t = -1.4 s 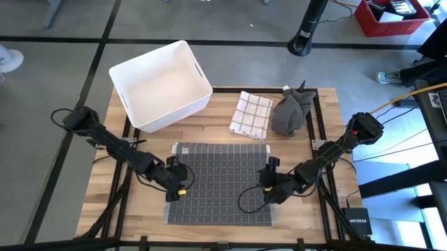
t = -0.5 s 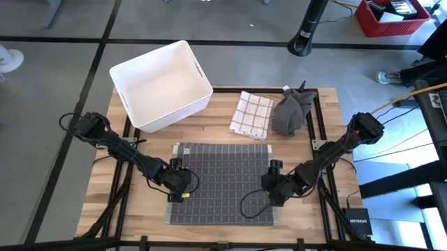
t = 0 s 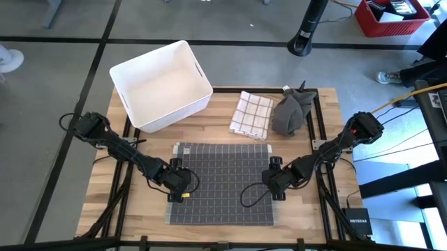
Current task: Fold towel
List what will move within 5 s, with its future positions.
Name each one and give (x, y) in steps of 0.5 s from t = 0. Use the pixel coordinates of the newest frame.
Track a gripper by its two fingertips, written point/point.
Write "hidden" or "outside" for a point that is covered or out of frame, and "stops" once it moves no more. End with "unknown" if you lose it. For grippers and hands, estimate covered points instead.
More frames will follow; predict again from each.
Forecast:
gray checked towel: (221, 184) (221, 183) (221, 183) (221, 182) (221, 182) (221, 182) (221, 180) (220, 173) (222, 147) (222, 162) (221, 177)
robot's left gripper: (182, 178)/(182, 185) (182, 179)/(182, 185) (182, 181)/(182, 184) (180, 176)/(180, 185) (181, 177)/(180, 186) (178, 175)/(178, 183) (176, 176)/(176, 176) (177, 168)/(177, 168) (175, 132)/(175, 132) (176, 177)/(176, 177) (173, 196)/(173, 198)
robot's right gripper: (268, 187)/(267, 174) (269, 182)/(269, 177) (270, 180)/(270, 179) (269, 180)/(269, 179) (269, 179)/(269, 178) (269, 179)/(269, 178) (269, 178)/(269, 177) (266, 170)/(266, 170) (269, 136)/(269, 136) (271, 175)/(271, 175) (272, 194)/(272, 189)

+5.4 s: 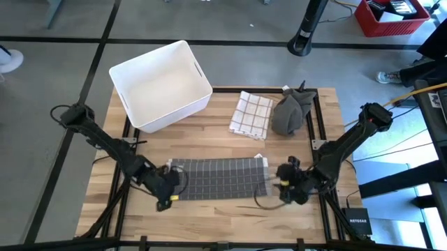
gray checked towel: (219, 178) (218, 178) (219, 179) (217, 179) (215, 178) (212, 178) (208, 178) (204, 178) stops
robot's left gripper: (175, 192)/(175, 198) (223, 173)/(223, 179) (232, 175)/(232, 182) (232, 176)/(232, 182) (231, 176)/(231, 182) (229, 175)/(228, 182) (216, 176)/(217, 182) (214, 178)/(214, 184) (193, 186)/(194, 191) (201, 185)/(202, 191) (182, 192)/(183, 198)
robot's right gripper: (273, 185)/(276, 175) (266, 181)/(272, 176) (263, 178)/(269, 176) (263, 177)/(266, 175) (254, 173)/(254, 173) (251, 164)/(251, 164) (238, 165)/(238, 165) (220, 170)/(221, 169) (216, 172)/(217, 172) (199, 175)/(199, 175) (198, 175)/(199, 175)

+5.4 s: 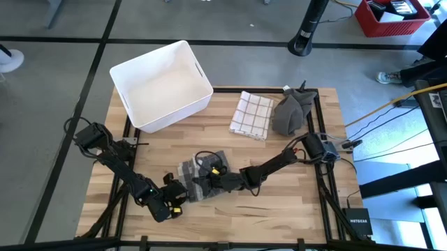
gray checked towel: (205, 177) (205, 177) (205, 177) (203, 178) (201, 180) (198, 178) (194, 175) (191, 170) (188, 164) (182, 166) (177, 167)
robot's left gripper: (187, 192)/(188, 197) (187, 192)/(188, 197) (187, 192)/(188, 197) (183, 197)/(184, 203) (184, 184)/(185, 190) (184, 176)/(186, 181) (191, 173)/(193, 178) (194, 160)/(196, 165) (175, 151)/(178, 155) (173, 154)/(176, 159) (179, 155)/(182, 160)
robot's right gripper: (193, 179)/(193, 178) (192, 179)/(193, 178) (190, 181)/(190, 180) (189, 181)/(191, 179) (190, 192)/(191, 185) (216, 188)/(216, 180) (204, 169)/(204, 162) (230, 155)/(230, 147) (267, 127)/(272, 122) (285, 130)/(291, 125) (280, 135)/(285, 131)

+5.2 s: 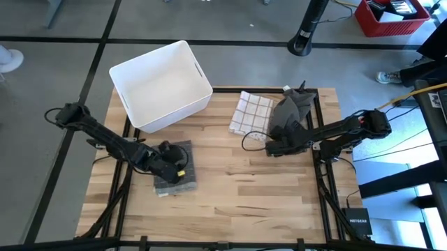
plain dark gray towel: (290, 114) (279, 157) (253, 169) (241, 186) (239, 185) (239, 185) (236, 178) (233, 174) (227, 176) (222, 177) (223, 177)
robot's left gripper: (184, 158)/(186, 164) (207, 164)/(207, 171) (219, 168)/(218, 175) (219, 164)/(219, 170) (222, 180)/(220, 186) (218, 184)/(216, 191) (221, 177)/(219, 184) (216, 169)/(216, 170) (198, 168)/(198, 168) (195, 191)/(195, 191) (196, 190)/(196, 190)
robot's right gripper: (280, 135)/(281, 134) (272, 170)/(272, 169) (252, 166)/(252, 166) (238, 187)/(238, 187) (236, 181)/(236, 181) (236, 179)/(236, 179) (232, 170)/(232, 170) (232, 166)/(232, 165) (237, 175)/(238, 164) (232, 162)/(233, 152) (221, 155)/(221, 145)

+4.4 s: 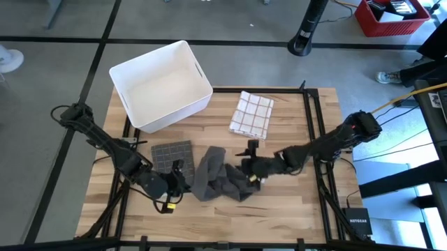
plain dark gray towel: (222, 177) (223, 177) (223, 177) (225, 170) (232, 144) (233, 135) (234, 153) (241, 163) stops
robot's left gripper: (194, 191)/(194, 191) (196, 190)/(196, 190) (197, 190)/(196, 191) (197, 190)/(197, 190) (204, 141)/(204, 141) (196, 121)/(196, 121) (192, 175)/(192, 175) (191, 194)/(191, 195) (187, 200)/(188, 208) (191, 200)/(191, 208) (213, 209)/(212, 209)
robot's right gripper: (235, 166)/(236, 155) (223, 156)/(224, 147) (220, 155)/(220, 152) (229, 144)/(229, 144) (266, 113)/(266, 113) (275, 112)/(275, 112) (263, 165)/(263, 165) (261, 193)/(261, 192) (272, 203)/(272, 194) (249, 193)/(249, 184) (241, 199)/(241, 189)

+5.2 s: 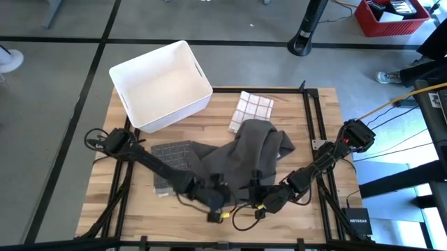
plain dark gray towel: (241, 165) (245, 162) (251, 165) (257, 168) stops
robot's left gripper: (228, 201)/(228, 201) (242, 197)/(242, 197) (236, 191)/(236, 196) (220, 177)/(221, 183) (213, 183)/(213, 189) (210, 191)/(209, 194) (215, 187)/(215, 187) (225, 171)/(225, 171) (224, 181)/(224, 181) stops
robot's right gripper: (240, 199)/(239, 189) (239, 198)/(238, 188) (246, 200)/(246, 199) (265, 208)/(265, 207) (263, 206)/(263, 200) (263, 209)/(263, 199) (262, 208)/(261, 198) (242, 188)/(242, 178) (239, 192)/(237, 183) (241, 211)/(236, 203) (237, 200)/(236, 197)

